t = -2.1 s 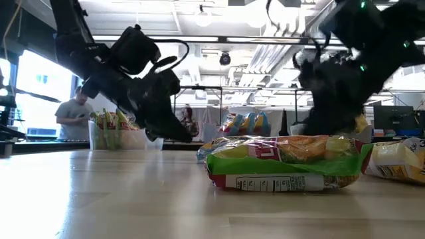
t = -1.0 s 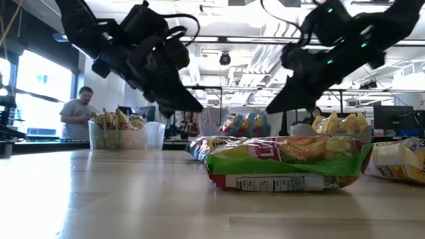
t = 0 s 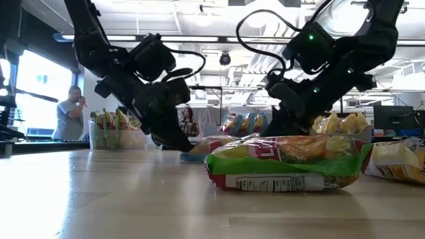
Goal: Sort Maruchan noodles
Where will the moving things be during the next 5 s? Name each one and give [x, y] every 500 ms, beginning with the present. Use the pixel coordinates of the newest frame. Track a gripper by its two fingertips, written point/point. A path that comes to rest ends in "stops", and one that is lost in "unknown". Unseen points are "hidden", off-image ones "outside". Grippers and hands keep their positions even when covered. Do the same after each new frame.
blue ramen packet: [218, 149] [221, 149] [221, 149] [214, 149] [216, 145] [217, 140] [218, 139] [217, 131] [220, 111] [225, 95] [219, 114]
robot's left gripper: [192, 153]/[192, 153] [207, 130]/[207, 130] [199, 129]/[199, 129] [195, 136]/[195, 136] [193, 146]/[193, 146] [184, 162]/[184, 162] [188, 165]/[188, 165] [188, 154]/[188, 154] [169, 102]/[169, 102] [161, 97]/[161, 97] [161, 97]/[161, 97]
robot's right gripper: [258, 148]/[258, 148] [266, 124]/[267, 125] [263, 126]/[272, 139] [228, 140]/[243, 157] [208, 136]/[222, 153] [208, 130]/[219, 150] [206, 127]/[215, 145] [208, 131]/[212, 138] [215, 83]/[218, 89] [222, 89]/[226, 92] [216, 109]/[221, 111]

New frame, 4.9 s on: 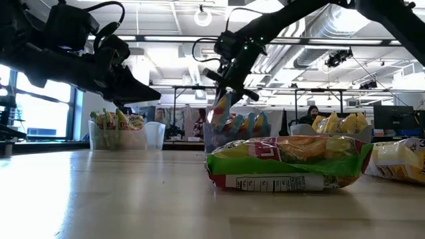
blue ramen packet: [220, 114] [218, 118] [216, 123] [215, 126] stops
green lime chili shrimp ramen packet: [288, 163] [288, 163] [288, 163] [288, 163] [288, 163] [288, 163] [288, 163] [288, 163] [288, 163] [290, 163] [299, 163]
robot's left gripper: [161, 97]/[161, 97] [161, 97]/[161, 97] [161, 98]/[161, 98] [161, 99]/[161, 99] [161, 99]/[161, 99] [160, 99]/[160, 99] [160, 99]/[160, 99] [159, 97]/[159, 97] [166, 103]/[166, 102] [203, 137]/[199, 135] [232, 167]/[227, 168]
robot's right gripper: [216, 108]/[221, 111] [217, 113]/[222, 115] [214, 119]/[221, 121] [213, 100]/[223, 102] [216, 118]/[217, 118] [214, 113]/[215, 113] [208, 101]/[208, 101] [204, 92]/[204, 92] [235, 82]/[235, 82] [242, 84]/[242, 84] [242, 84]/[242, 84]

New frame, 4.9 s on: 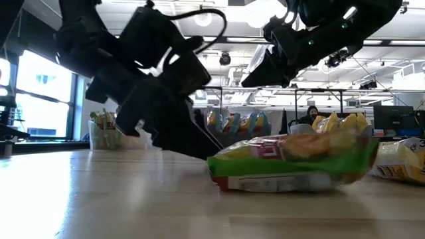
green lime chili shrimp ramen packet: [293, 163] [323, 166] [317, 151] [277, 139] [237, 123] [203, 93] [182, 78] [179, 72] [177, 68] [174, 60] [159, 65]
robot's left gripper: [227, 160]/[222, 161] [237, 163]/[236, 163] [246, 125]/[246, 125] [244, 116]/[244, 116] [231, 92]/[231, 92] [186, 45]/[186, 42] [173, 57]/[173, 38] [174, 61]/[174, 35] [180, 68]/[178, 46] [180, 64]/[178, 53] [163, 58]/[163, 51]
robot's right gripper: [242, 84]/[242, 84] [247, 92]/[247, 93] [289, 96]/[281, 121] [297, 103]/[282, 140] [260, 110]/[256, 120] [224, 92]/[220, 98] [198, 74]/[195, 78] [196, 70]/[194, 75] [192, 65]/[190, 70] [189, 55]/[186, 62] [207, 53]/[206, 61]

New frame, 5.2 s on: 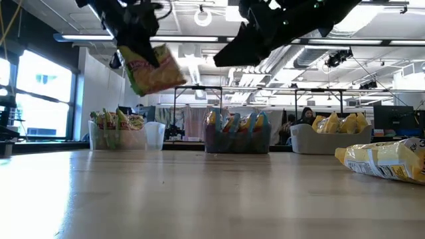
green lime chili shrimp ramen packet: [150, 70] [148, 90] [145, 111] [145, 125] [146, 129] stops
robot's left gripper: [154, 70]/[156, 65] [141, 101]/[145, 99] [144, 124]/[149, 122] [143, 121]/[151, 118] [143, 106]/[148, 104] [147, 116]/[149, 116] [158, 75]/[158, 75] [157, 57]/[157, 57] [155, 61]/[155, 60] [163, 71]/[163, 71] [186, 84]/[185, 83]
robot's right gripper: [215, 58]/[216, 63] [215, 65]/[215, 65] [215, 65]/[215, 65] [215, 65]/[215, 65] [215, 67]/[215, 67] [212, 75]/[212, 75] [212, 75]/[212, 75] [211, 73]/[211, 73] [280, 93]/[280, 93] outside outside

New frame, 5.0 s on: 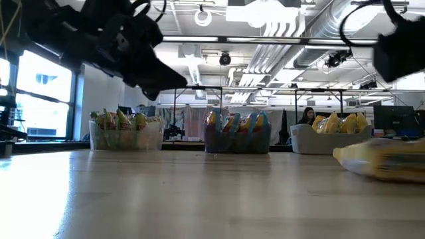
yellow creamy chicken ramen packet: [391, 160] [377, 159] [362, 158] [349, 158] [350, 158] [355, 157] [356, 156] [352, 158] stops
robot's left gripper: [183, 84]/[183, 83] [224, 107]/[222, 99] [260, 123]/[261, 114] [273, 131]/[276, 125] [290, 151]/[292, 148] [293, 158]/[294, 158] [294, 147]/[294, 147] [277, 144]/[277, 144] [264, 110]/[260, 104] [263, 109]/[261, 105] [265, 112]/[262, 106]
robot's right gripper: outside outside outside [392, 171]/[392, 171] [385, 167]/[385, 167] [384, 158]/[384, 158] [379, 101]/[379, 101] [378, 106]/[378, 106] [372, 103]/[372, 103] [365, 104]/[365, 104] [362, 105]/[362, 105]

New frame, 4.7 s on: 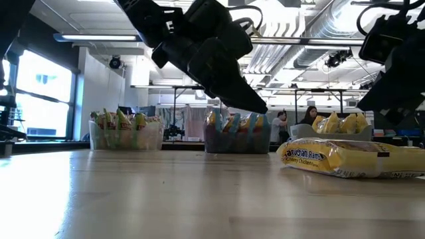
yellow creamy chicken ramen packet: [351, 158] [351, 158] [351, 158] [353, 158] [361, 158] [360, 155] [354, 145] [340, 127] [323, 101] [313, 66] [304, 31]
robot's left gripper: [264, 111]/[262, 107] [274, 124]/[271, 120] [277, 125]/[274, 122] [288, 148]/[285, 149] [298, 151]/[295, 153] [301, 148]/[301, 149] [297, 115]/[297, 115] [302, 95]/[302, 95] [305, 44]/[305, 44] [291, 1]/[291, 1] outside
robot's right gripper: [362, 105]/[362, 105] [362, 105]/[362, 105] [362, 105]/[362, 105] [361, 103]/[361, 103] [355, 102]/[354, 104] [376, 121]/[367, 138] [373, 118]/[363, 139] [359, 111]/[349, 130] [348, 75]/[333, 95] [314, 16]/[303, 36] [305, 7]/[300, 17]

